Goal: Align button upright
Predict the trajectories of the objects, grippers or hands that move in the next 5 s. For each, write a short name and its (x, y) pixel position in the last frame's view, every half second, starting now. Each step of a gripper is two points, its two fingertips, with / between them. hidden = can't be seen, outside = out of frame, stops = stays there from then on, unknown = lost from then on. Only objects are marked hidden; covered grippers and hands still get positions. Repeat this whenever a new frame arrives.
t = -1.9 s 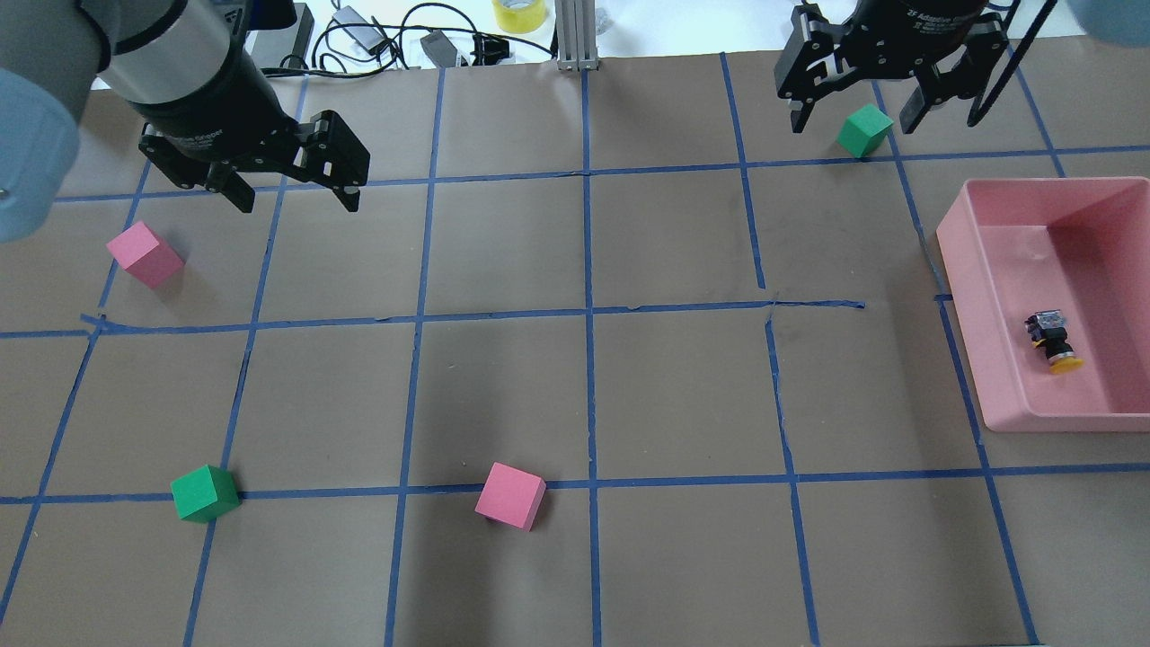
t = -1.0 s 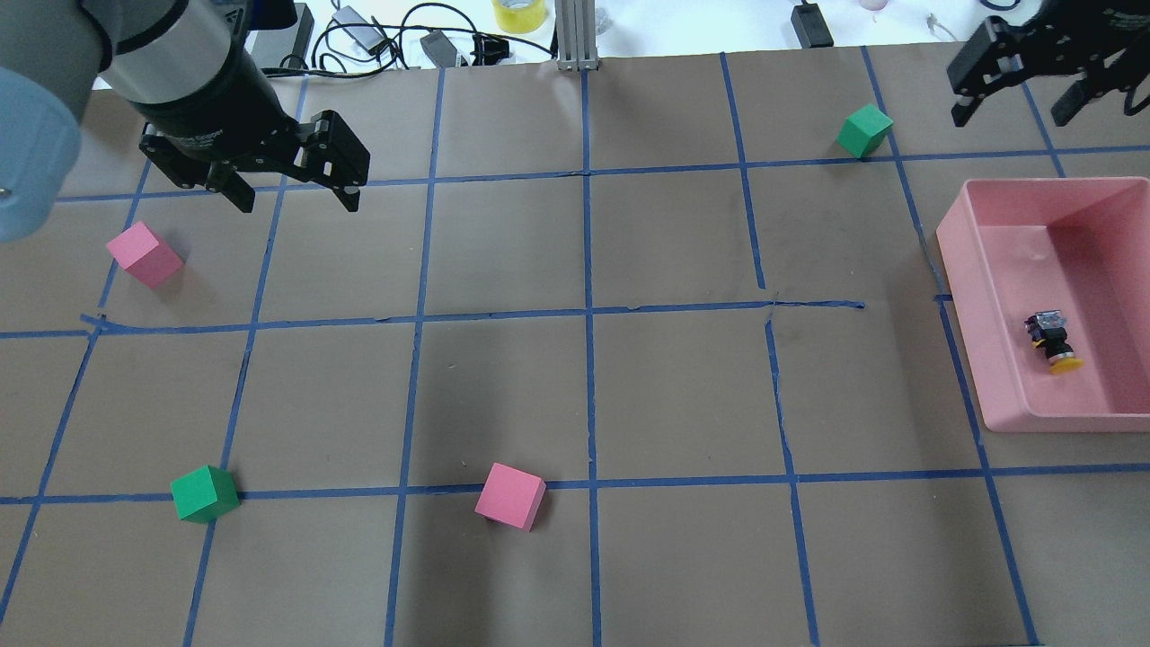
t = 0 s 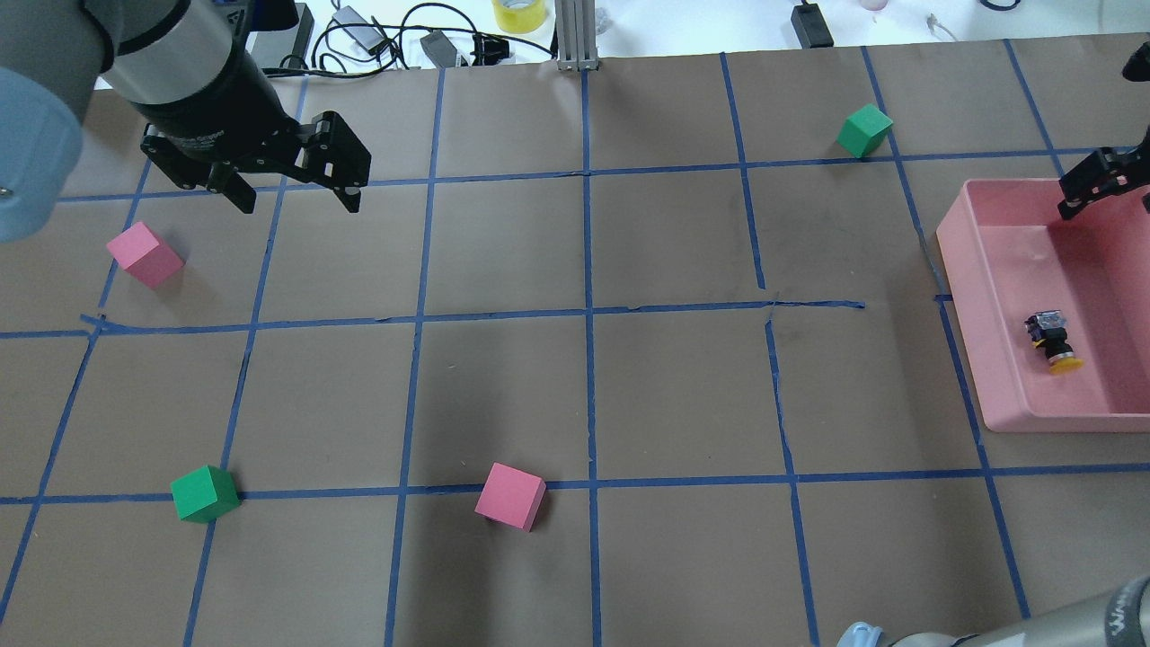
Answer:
robot's right gripper: (1068, 212)/(1146, 206) (1064, 222)/(1141, 217) (1053, 240)/(1127, 235) (1035, 274)/(1106, 271) (1031, 296)/(1099, 294) (1030, 303)/(1096, 302) (1025, 309)/(1091, 308) (1024, 312)/(1090, 311) (1025, 316)/(1083, 316) (1025, 320)/(1082, 319) (1019, 328)/(1072, 327)

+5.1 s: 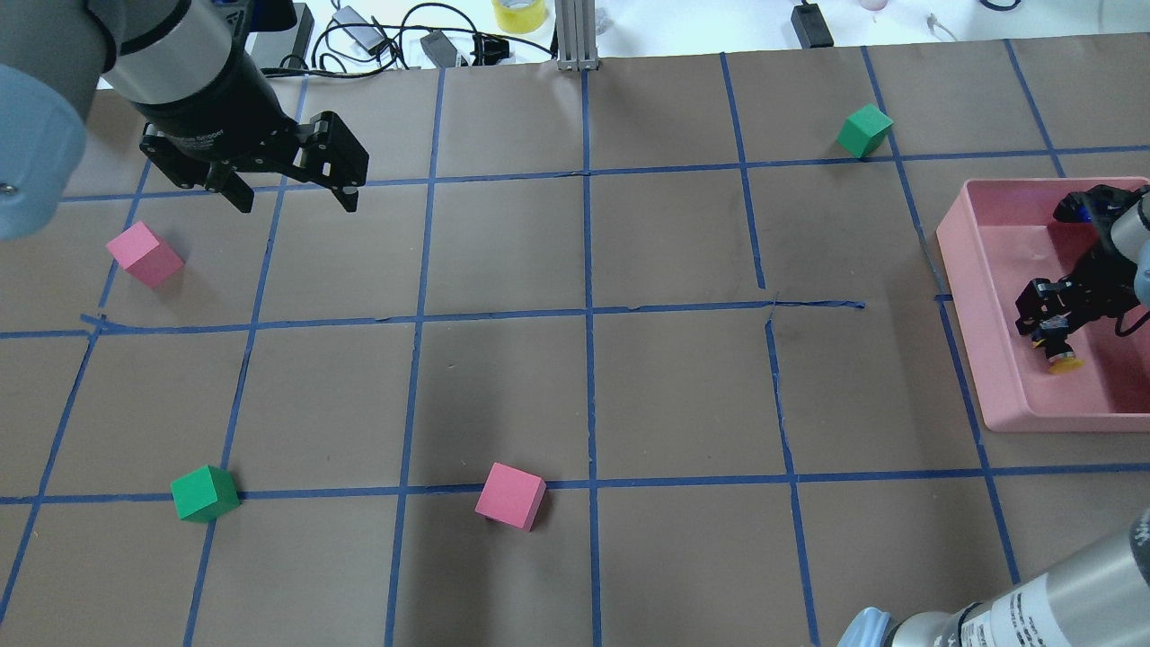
black push button with yellow cap: (1055, 340) (1058, 340) (1081, 318) (1115, 253) (977, 200) (776, 199) (625, 245) (575, 291) (566, 315) (566, 325) (566, 330)
robot's right gripper: (1021, 328)/(1071, 327) (1034, 328)/(1062, 327) (1054, 307)/(1084, 306) (1089, 239)/(1122, 237) (993, 171)/(1029, 168) (751, 182)/(784, 181) (606, 231)/(636, 234) (562, 274)/(590, 276) (555, 297)/(582, 298) (555, 309)/(582, 311) (552, 314)/(581, 316)

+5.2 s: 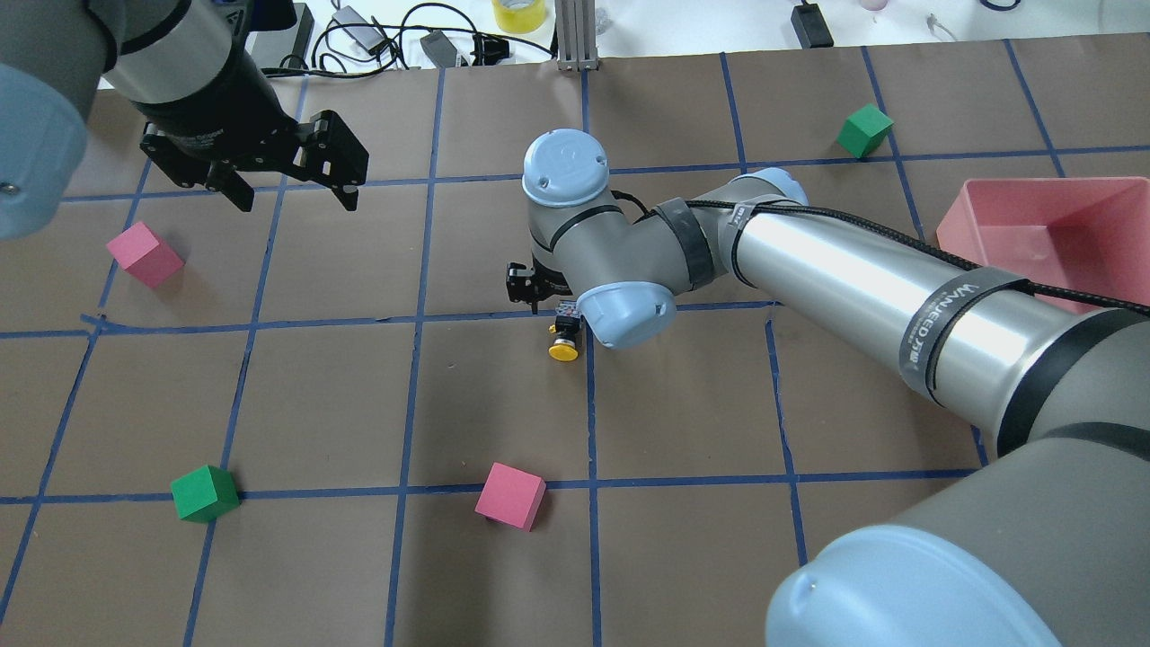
robot's left gripper: (254, 204)/(350, 202) (254, 204)/(350, 202) (254, 191)/(350, 189) (280, 205)/(371, 200) (346, 241)/(429, 234) (413, 271)/(490, 261) (464, 303)/(535, 293) (501, 321)/(567, 310) (523, 341)/(586, 334) (531, 342)/(587, 337) (542, 343)/(582, 339)
robot's right gripper: (542, 308)/(589, 311) (540, 268)/(610, 267) (629, 230)/(709, 223) (684, 230)/(771, 214) (722, 213)/(811, 196) stops

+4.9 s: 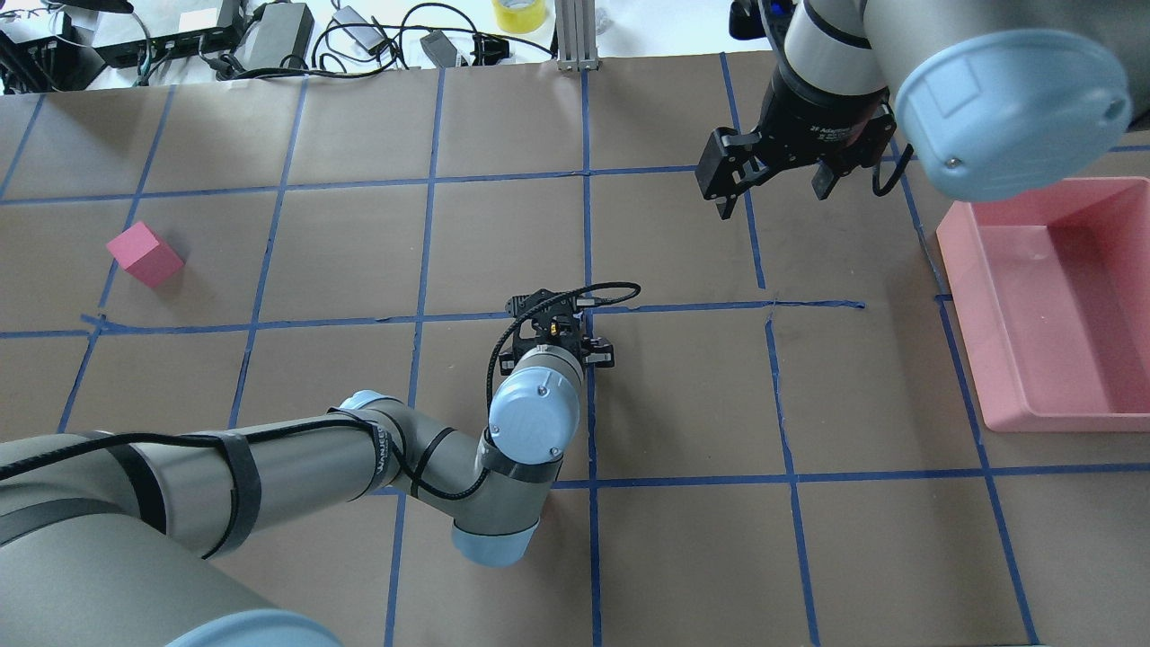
black push button with yellow cap: hidden hidden hidden hidden (558, 275) (570, 263) (579, 266) (581, 283) (581, 298) (587, 301) (591, 304)
robot's left gripper: (541, 343)/(582, 339) (551, 333)/(578, 331) (539, 304)/(567, 301) (516, 290)/(544, 283) (549, 294)/(573, 275) (574, 277)/(590, 252) (578, 284)/(590, 259) (588, 303)/(600, 279) (582, 315)/(594, 292) (586, 319)/(599, 294) (571, 318)/(598, 267)

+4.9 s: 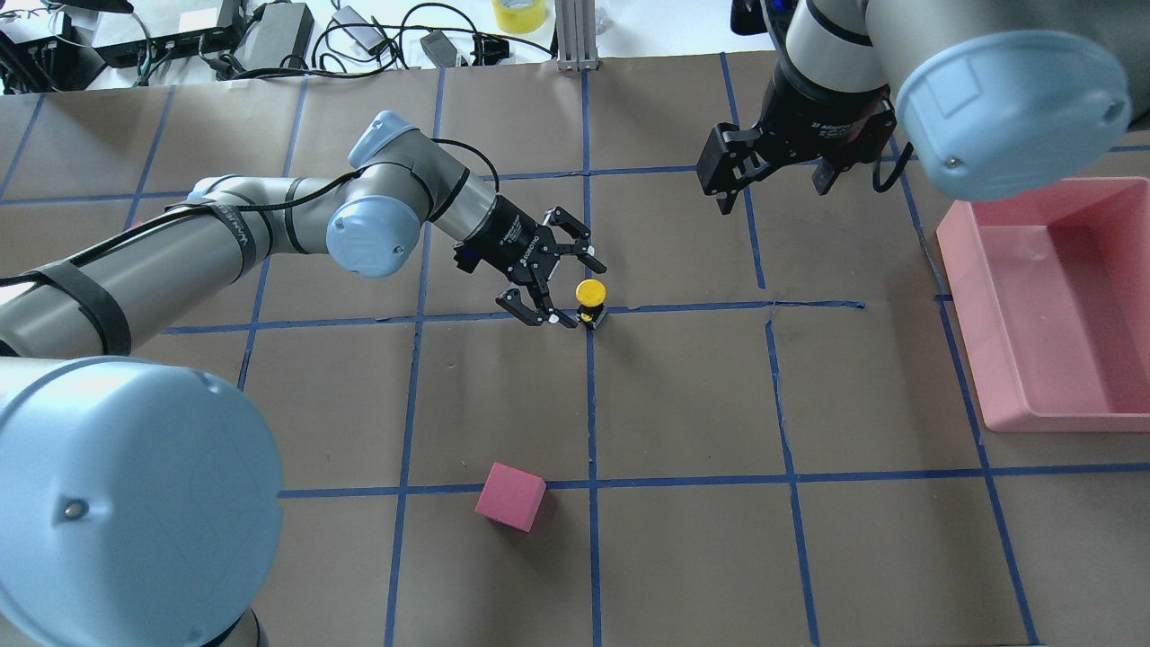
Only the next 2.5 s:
robot's left gripper: (574, 322)/(600, 272) (528, 266)/(567, 208) (439, 228)/(499, 167) (335, 214)/(426, 176) (246, 188)/(349, 190) (294, 187)/(388, 188)

